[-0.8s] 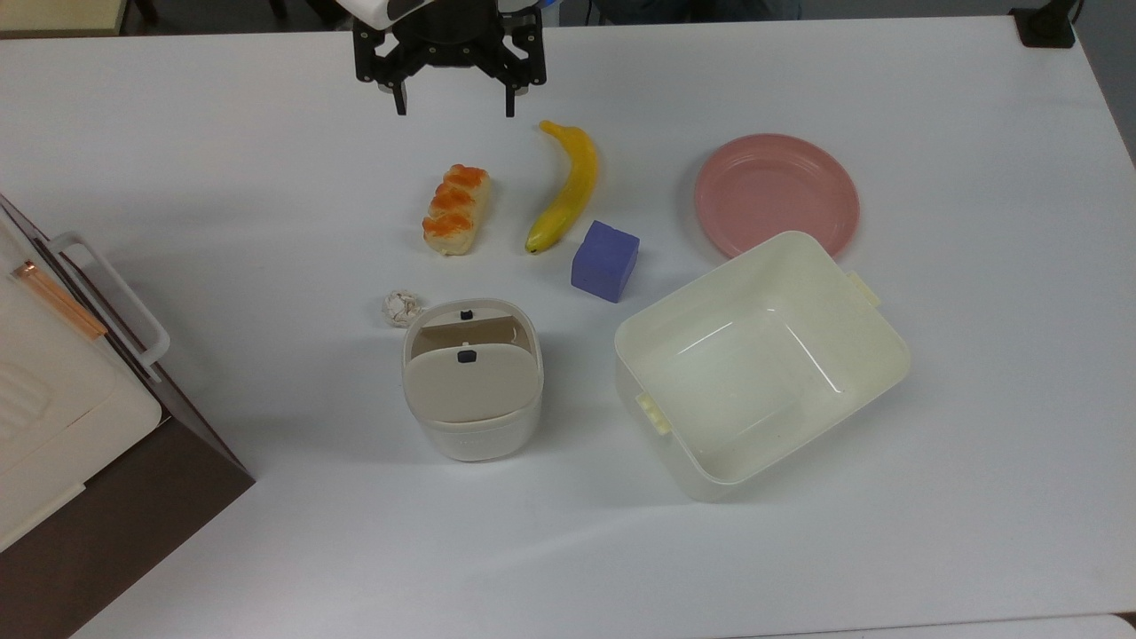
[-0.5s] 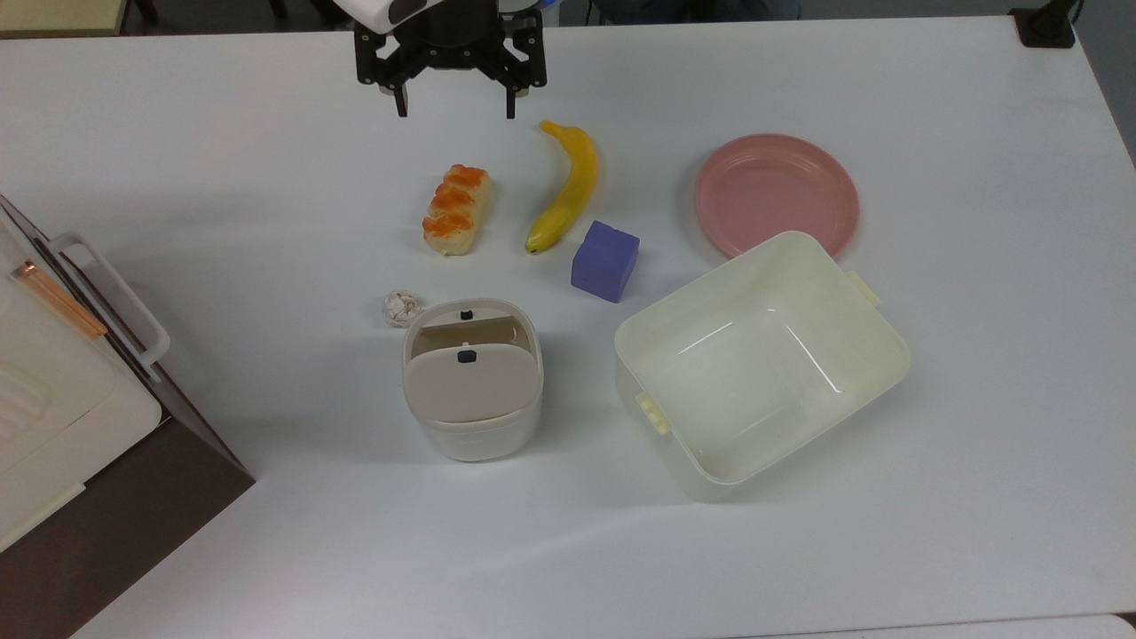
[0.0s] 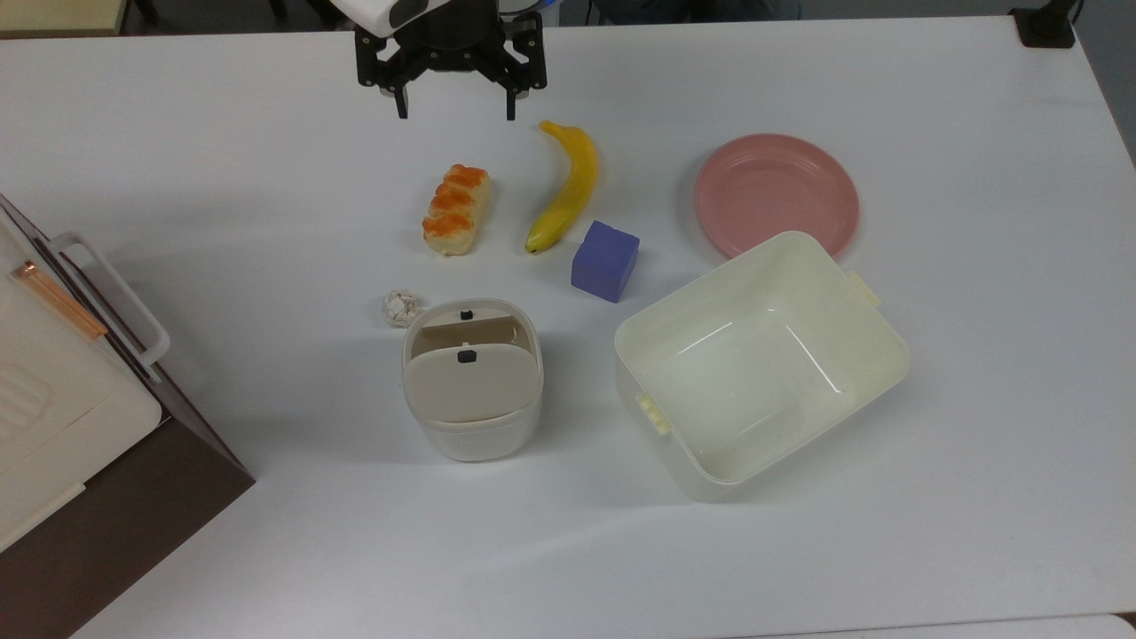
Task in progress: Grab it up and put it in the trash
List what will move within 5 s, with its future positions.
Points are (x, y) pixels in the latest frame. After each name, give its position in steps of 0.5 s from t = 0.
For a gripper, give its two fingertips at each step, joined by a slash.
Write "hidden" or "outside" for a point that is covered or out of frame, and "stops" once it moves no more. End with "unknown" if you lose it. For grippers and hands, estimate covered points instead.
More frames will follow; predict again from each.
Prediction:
crumpled white paper ball: (401, 309) (401, 309) (401, 309) (401, 309) (401, 309) (401, 309) (404, 306) (387, 272) (393, 266) hidden hidden
gripper: (408, 110)/(505, 112) (399, 107)/(496, 110) (397, 108)/(495, 111) (361, 145)/(456, 151) (348, 227)/(433, 231) (360, 296)/(436, 295) (393, 315)/(432, 312) (384, 295)/(397, 293) (370, 236)/(390, 233) (410, 320)/(483, 319) (419, 258)/(515, 260)

